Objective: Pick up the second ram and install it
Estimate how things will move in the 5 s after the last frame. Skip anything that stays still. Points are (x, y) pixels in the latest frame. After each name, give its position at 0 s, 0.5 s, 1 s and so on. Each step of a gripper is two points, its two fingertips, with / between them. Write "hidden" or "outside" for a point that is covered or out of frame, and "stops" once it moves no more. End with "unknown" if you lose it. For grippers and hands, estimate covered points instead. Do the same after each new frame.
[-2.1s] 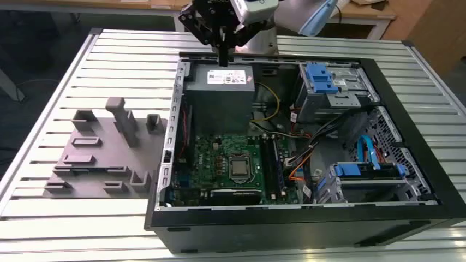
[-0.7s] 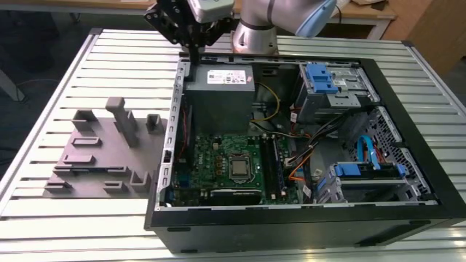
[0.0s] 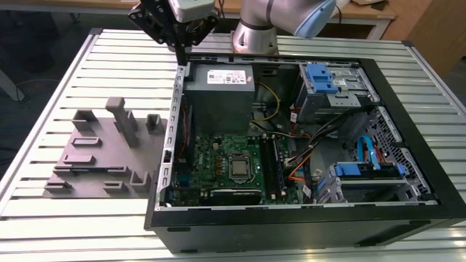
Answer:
gripper: (184, 61)/(184, 61) (177, 60)/(177, 60) (168, 60)/(168, 60) (158, 60)/(158, 60) (147, 60)/(146, 60) (136, 60)/(136, 60) (127, 59)/(126, 59) (118, 59)/(118, 59) (111, 59)/(110, 59) (104, 59)/(103, 59) (96, 59)/(96, 59)

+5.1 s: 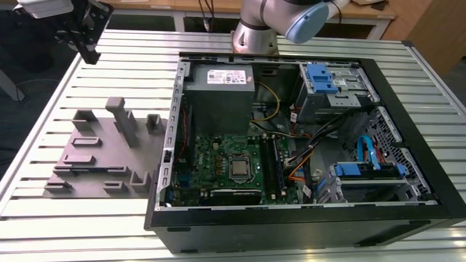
gripper: (95, 59)/(95, 59) (86, 59)/(86, 59) (81, 60)/(80, 60) (80, 64)/(79, 64) (79, 69)/(78, 69) (78, 74)/(77, 74) (78, 78)/(77, 78) (78, 84)/(78, 84) (79, 90)/(79, 90) (80, 97)/(79, 97) (80, 103)/(80, 103)

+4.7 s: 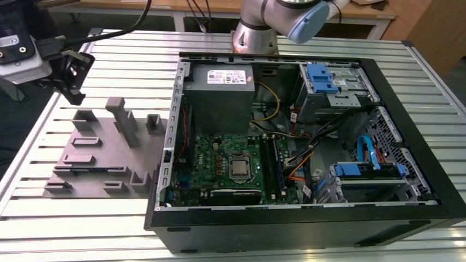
gripper: (80, 100)/(79, 100) (80, 105)/(80, 105) (81, 109)/(81, 109) (81, 114)/(81, 114) (82, 118)/(81, 118) (82, 122)/(82, 122) (83, 127)/(82, 127) (83, 132)/(82, 132) (83, 138)/(82, 138) (83, 143)/(82, 143) (82, 148)/(82, 148)

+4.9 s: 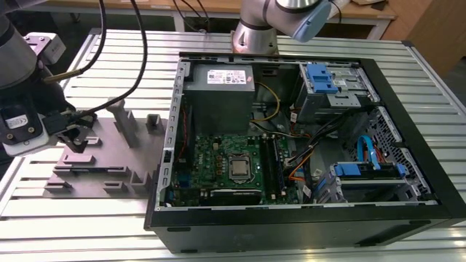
gripper: (82, 147)/(82, 147) (82, 151)/(82, 151) (83, 155)/(82, 155) (84, 160)/(83, 160) (84, 164)/(84, 164) (87, 165)/(87, 165) (91, 161)/(91, 161) stops

